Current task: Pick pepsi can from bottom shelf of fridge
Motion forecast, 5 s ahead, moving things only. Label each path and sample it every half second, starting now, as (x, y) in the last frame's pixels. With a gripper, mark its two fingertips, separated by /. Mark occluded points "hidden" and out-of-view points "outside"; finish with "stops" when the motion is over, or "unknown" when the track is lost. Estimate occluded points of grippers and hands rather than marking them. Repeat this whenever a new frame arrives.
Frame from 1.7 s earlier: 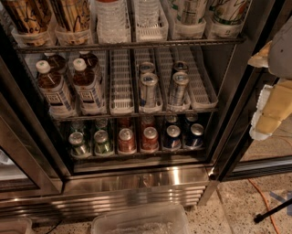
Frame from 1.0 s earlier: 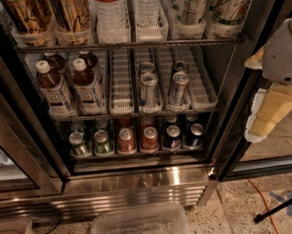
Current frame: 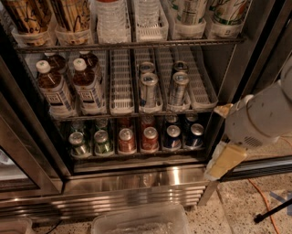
robot gripper: (209, 177)/(215, 110) (188, 200)/(203, 136) (176, 202)/(199, 139) (171, 197)/(199, 138) (167, 190)/(203, 144) (165, 183)/(211, 151) (159, 172)/(208, 146) (151, 163)/(201, 140) (150, 162)/(200, 139) (147, 159)/(197, 138) (150, 157)/(199, 140)

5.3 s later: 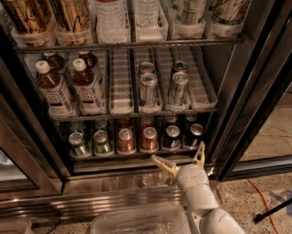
robot gripper: (153, 157)/(202, 142) (158, 158)/(205, 146) (160, 158)/(207, 148) (166, 159)/(212, 151) (170, 159)/(213, 153) (173, 159)/(212, 153) (176, 159)/(210, 153) (178, 156)/(208, 151) (180, 153)/(206, 149) (181, 150)/(205, 146) (181, 144)/(205, 141)

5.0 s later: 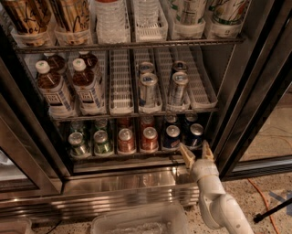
blue Pepsi can: (194, 136) (194, 136) (194, 136) (194, 136) (194, 136) (198, 132) (202, 128) (202, 132) (199, 146) (198, 148) (195, 147)
dark blue soda can: (189, 124) (189, 124) (189, 124) (189, 124) (189, 124) (189, 124) (189, 125) (191, 130) (193, 136) stops
robot gripper: (181, 144)/(205, 141) (181, 140)/(206, 137) (182, 137)/(205, 135) (183, 134)/(205, 133) (184, 133)/(204, 132) (187, 130)/(208, 129) (191, 126)/(213, 124) (191, 134)/(214, 129) (188, 149)/(210, 142) (186, 153)/(209, 144) (183, 154)/(206, 141)

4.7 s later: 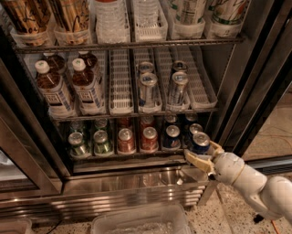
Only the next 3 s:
blue Pepsi can: (198, 147) (194, 147) (189, 149) (183, 157) (173, 175) (167, 186) (160, 183)
robot gripper: (186, 153)/(209, 142) (182, 155)/(205, 141) (178, 158)/(200, 141) (171, 168)/(192, 146) (161, 191)/(179, 159) (155, 204)/(169, 166) (153, 204)/(163, 160)

